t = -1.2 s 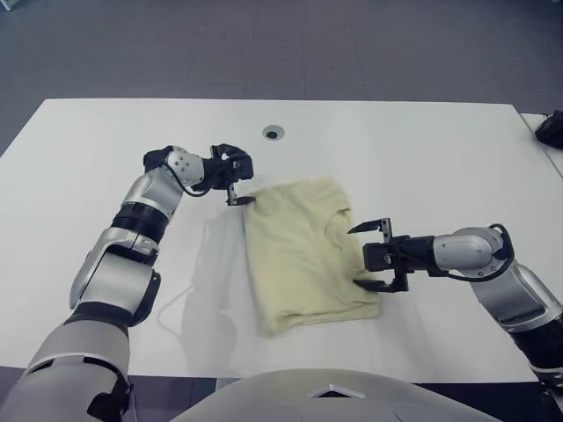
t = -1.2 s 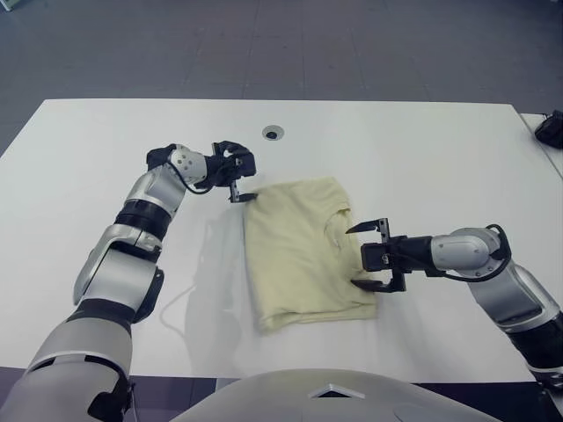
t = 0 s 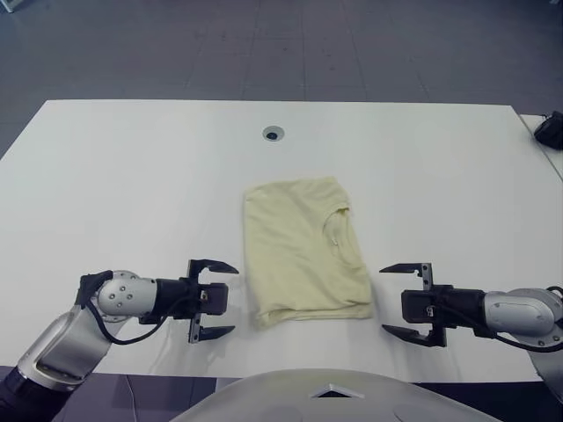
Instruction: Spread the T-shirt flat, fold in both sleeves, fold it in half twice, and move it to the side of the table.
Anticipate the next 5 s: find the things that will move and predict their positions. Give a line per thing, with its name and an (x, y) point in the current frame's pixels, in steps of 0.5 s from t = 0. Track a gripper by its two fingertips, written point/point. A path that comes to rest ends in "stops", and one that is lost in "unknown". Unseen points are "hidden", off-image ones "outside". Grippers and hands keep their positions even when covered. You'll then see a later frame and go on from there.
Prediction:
pale yellow T-shirt: (304, 254) (304, 254) (304, 254) (303, 253) (303, 252) (301, 258) (297, 272) (296, 253) (294, 238) (294, 233) (294, 230)
left gripper: (239, 273)/(236, 327) (262, 267)/(256, 319) (270, 289)/(259, 337) (268, 295)/(262, 323) (267, 300)/(264, 310) (262, 305)/(262, 313) (255, 313)/(259, 325) (252, 249)/(257, 258) (250, 199)/(256, 206) (246, 175)/(254, 184) (251, 168)/(265, 191)
right gripper: (378, 272)/(381, 325) (355, 266)/(361, 318) (356, 263)/(363, 315) (355, 278)/(361, 310) (354, 293)/(358, 306) (355, 297)/(357, 307) (359, 301)/(356, 313) (354, 247)/(349, 258) (348, 209)/(341, 219) (344, 196)/(337, 208) (326, 186)/(318, 210)

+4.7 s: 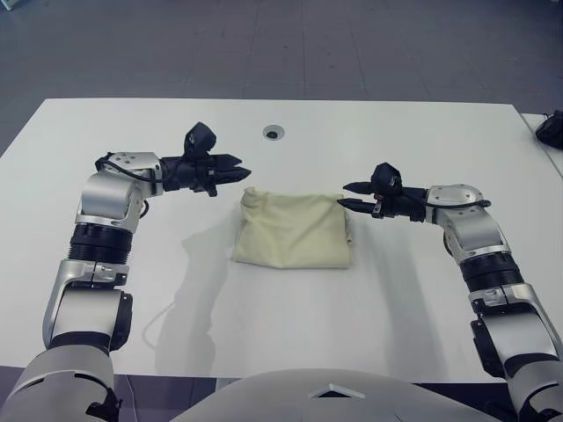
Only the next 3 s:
pale yellow T-shirt: (294, 230) (294, 230) (297, 239) (307, 234) (318, 224) (375, 222) (462, 224)
left gripper: (243, 161)/(252, 172) (257, 173)/(274, 203) (245, 153)/(271, 184) (234, 159)/(262, 188) (224, 170)/(251, 198) (207, 169)/(243, 186) (185, 159)/(239, 160)
right gripper: (342, 187)/(336, 200) (316, 185)/(305, 217) (324, 196)/(315, 237) (325, 198)/(314, 238) (325, 199)/(311, 234) (362, 182)/(331, 203) (422, 153)/(366, 154)

